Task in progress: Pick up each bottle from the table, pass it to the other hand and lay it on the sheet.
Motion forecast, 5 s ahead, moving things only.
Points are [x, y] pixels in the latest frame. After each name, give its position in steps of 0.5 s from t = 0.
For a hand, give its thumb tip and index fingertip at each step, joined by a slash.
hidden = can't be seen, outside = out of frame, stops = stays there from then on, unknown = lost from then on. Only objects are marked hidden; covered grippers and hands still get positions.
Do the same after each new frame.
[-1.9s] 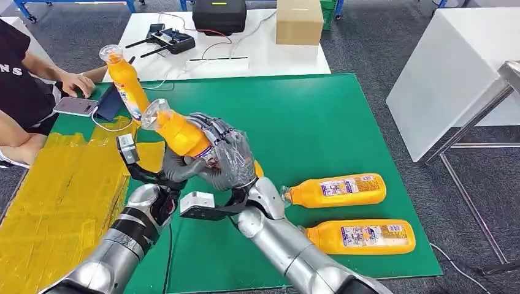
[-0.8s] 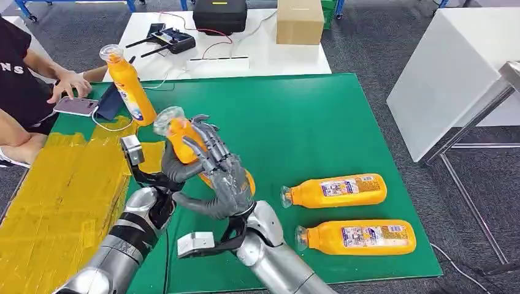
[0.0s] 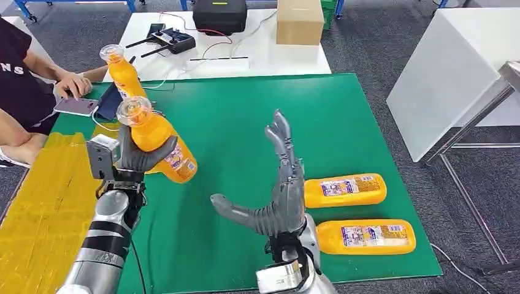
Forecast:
orange detergent bottle: [162, 145] [116, 139] [112, 165] [120, 181] [120, 181] [125, 184] [128, 183] [128, 183] [128, 183] [127, 181] [128, 163]
left robot hand: [176, 138]/[143, 114] [145, 143]/[126, 106] [143, 171]/[134, 134] [153, 185]/[151, 147] [156, 184]/[152, 145] [163, 163]/[136, 123] [144, 149]/[108, 114] stops
right robot hand: [212, 197]/[269, 128] [246, 188]/[325, 119] [264, 184]/[344, 122] [272, 169]/[329, 107] [277, 164]/[327, 104] [275, 158]/[285, 102] [317, 130]/[314, 82] [322, 175]/[311, 127] [324, 205]/[312, 158] [330, 207]/[323, 160] [338, 201]/[335, 158]
human hand on the right: [66, 97]/[77, 97] [67, 94]/[76, 96] [60, 100]/[73, 102] [71, 94]/[83, 97] [61, 98]/[75, 103] [67, 96]/[80, 99] [61, 97]/[68, 103] [67, 95]/[79, 98] [70, 94]/[84, 96] stops

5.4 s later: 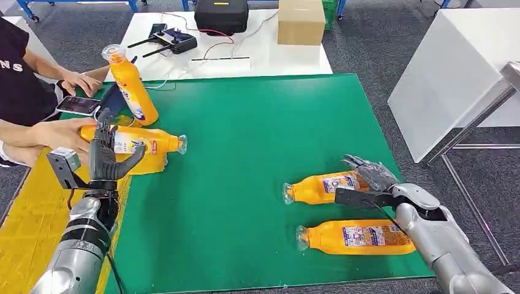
orange detergent bottle: [131, 141] [76, 107] [54, 98] [35, 88] [43, 93] [71, 111] [77, 110] [91, 106] [103, 102] [105, 99] [109, 97]
orange detergent bottle: [336, 187] [338, 183] [315, 177] [286, 151] [263, 119] [246, 109] [224, 118] [219, 134] [215, 146] [207, 152] [196, 162]
left robot hand: [144, 145]/[108, 109] [145, 145]/[111, 106] [151, 147]/[118, 110] [165, 155]/[136, 115] [194, 162]/[168, 115] [222, 160]/[196, 111] [225, 160]/[196, 115] [219, 165]/[189, 122] [216, 170]/[184, 128] [219, 174]/[196, 119] [217, 179]/[198, 119]
right robot hand: [345, 197]/[343, 160] [351, 192]/[348, 165] [331, 188]/[325, 161] [302, 170]/[305, 139] [272, 150]/[291, 114] [247, 147]/[272, 109] [229, 156]/[248, 118] [226, 169]/[242, 133] [224, 179]/[237, 144] [219, 186]/[230, 149] [207, 195]/[213, 155]
human hand on the left: [96, 122]/[95, 149] [34, 82]/[47, 104] [12, 74]/[29, 91] [2, 62]/[13, 73] [14, 65]/[28, 74] [35, 88]/[65, 99] [42, 94]/[72, 102] [55, 93]/[82, 97] [69, 90]/[95, 92] [69, 86]/[96, 88] [72, 85]/[101, 85]

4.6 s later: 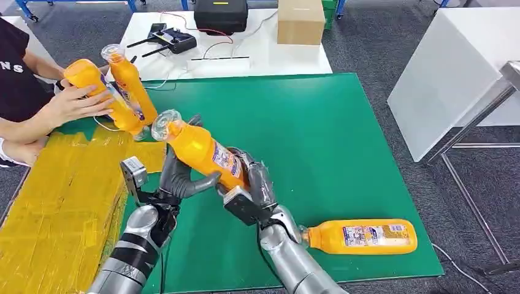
orange detergent bottle: [105, 99] [110, 97] [111, 96] [114, 96] [118, 96] [121, 97] stops
orange detergent bottle: [206, 153] [194, 164] [193, 169] [164, 167] [130, 170] [94, 186] [108, 182] [110, 179] [112, 176] [110, 170] [107, 167]
left robot hand: [219, 175]/[199, 117] [217, 179]/[197, 119] [214, 183]/[202, 145] [182, 179]/[167, 144] [149, 179]/[132, 147] [127, 192]/[110, 158] [142, 190]/[128, 153] [151, 184]/[128, 145] [160, 178]/[128, 138] [164, 177]/[131, 135] [165, 180]/[134, 135]
right robot hand: [218, 187]/[228, 149] [205, 197]/[209, 156] [203, 201]/[208, 160] [205, 214]/[215, 164] [213, 223]/[229, 166] [243, 222]/[264, 162] [272, 238]/[278, 183] [308, 256]/[309, 206] [343, 275]/[339, 229] [375, 282]/[369, 236] [384, 264]/[388, 223]
human hand on the left: [68, 85]/[96, 88] [73, 84]/[102, 84] [80, 84]/[104, 84] [90, 88]/[114, 92] [99, 91]/[123, 99] [106, 94]/[126, 102] [106, 99]/[126, 111] [101, 123]/[113, 143] [96, 147]/[99, 174] [95, 149]/[99, 181] [100, 149]/[102, 180]
human hand on the right: outside [70, 88]/[86, 93] [70, 89]/[85, 93] [71, 91]/[86, 93] [72, 94]/[86, 93] [73, 94]/[87, 95] [74, 94]/[88, 96] [77, 94]/[89, 96] stops

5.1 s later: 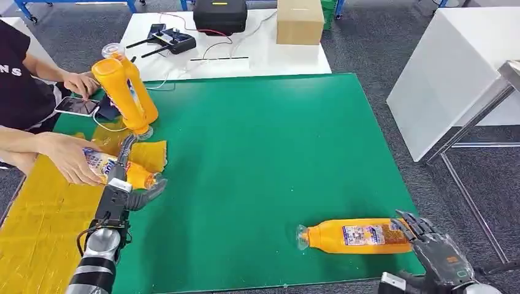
orange detergent bottle: [106, 166] [97, 143] [65, 101] [67, 97] [90, 105] [93, 107] [93, 108] [93, 108] [92, 109] stops
orange detergent bottle: [359, 237] [359, 237] [352, 228] [353, 231] [358, 236] [365, 252] [367, 261] [366, 265] stops
left robot hand: [166, 180]/[134, 136] [169, 181]/[137, 136] [173, 178]/[142, 131] [176, 174]/[145, 128] [179, 170]/[149, 126] [182, 170]/[152, 124] [183, 172]/[154, 125] [181, 179]/[152, 128] [178, 181]/[149, 131] [176, 182]/[146, 134] [174, 182]/[144, 135]
right robot hand: [385, 260]/[392, 220] [393, 253]/[398, 210] [379, 243]/[377, 197] [379, 244]/[369, 203] [400, 246]/[387, 213] [406, 248]/[399, 222] [389, 245]/[368, 215] [334, 234]/[313, 195] [295, 227]/[278, 182] [261, 219]/[249, 169] [248, 222]/[237, 169]
human hand on the left: [101, 149]/[102, 180] [82, 127]/[94, 159] [41, 103]/[86, 116] [52, 102]/[90, 102] [69, 102]/[105, 104] [70, 96]/[99, 99] [68, 88]/[91, 92] [61, 72]/[73, 83] [57, 71]/[66, 84] [53, 75]/[62, 87] [51, 75]/[60, 88]
human hand on the right: [78, 93]/[85, 99] [81, 93]/[89, 97] outside [81, 93]/[90, 96] outside outside outside outside outside outside [84, 88]/[94, 91]

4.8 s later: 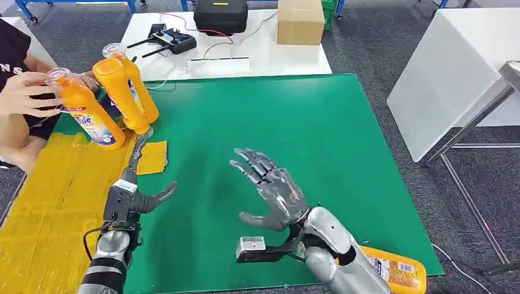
orange detergent bottle: [88, 110] [88, 110] [88, 109] [88, 108] [82, 108] [76, 107] [72, 106] [70, 102] stops
left robot hand: [175, 183]/[145, 136] [174, 180]/[142, 135] [173, 177]/[139, 133] [172, 174]/[136, 132] [184, 194]/[149, 149] [196, 214]/[161, 166] [196, 222]/[160, 175] [184, 225]/[147, 180] [175, 226]/[139, 183] [171, 221]/[134, 183] [168, 219]/[132, 184]
right robot hand: [241, 215]/[231, 162] [259, 233]/[246, 179] [277, 251]/[262, 197] [296, 269]/[278, 214] [296, 278]/[284, 223] [296, 287]/[291, 232] [286, 290]/[284, 237] [294, 282]/[299, 229] [306, 271]/[319, 217] [307, 283]/[316, 227] [311, 292]/[313, 239]
human hand on the left: [50, 76]/[59, 89] [51, 73]/[62, 86] [53, 69]/[64, 82] [54, 66]/[67, 78] [46, 64]/[61, 77] [38, 62]/[54, 77] [39, 59]/[53, 74] [40, 51]/[54, 67] [38, 48]/[50, 62] [40, 50]/[49, 61] [41, 51]/[46, 60]

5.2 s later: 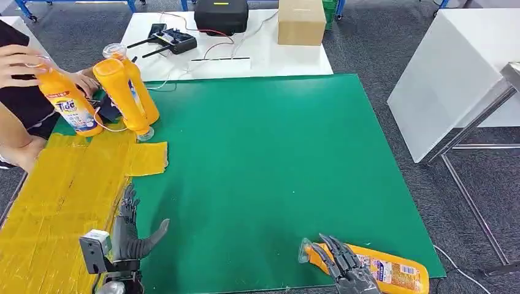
orange detergent bottle: [366, 266] [366, 266] [366, 266] [366, 266] [366, 266] [366, 266] [375, 268] [376, 258] [378, 263] [357, 262] [302, 292]
left robot hand: [167, 219]/[132, 184] [167, 220]/[131, 185] [163, 223]/[126, 189] [162, 227]/[126, 193] [165, 230]/[129, 194] [171, 229]/[135, 192] [172, 229]/[137, 192] [178, 227]/[146, 189] [181, 227]/[150, 188] [180, 227]/[149, 189] [182, 221]/[151, 183]
right robot hand: [314, 293]/[311, 244] [316, 293]/[313, 244] [329, 293]/[329, 255] [352, 293]/[358, 271] [361, 293]/[362, 257] [372, 293]/[375, 243] [382, 293]/[384, 249] [384, 285]/[387, 240] [387, 288]/[389, 246] [370, 288]/[366, 242] [299, 293]/[290, 270]

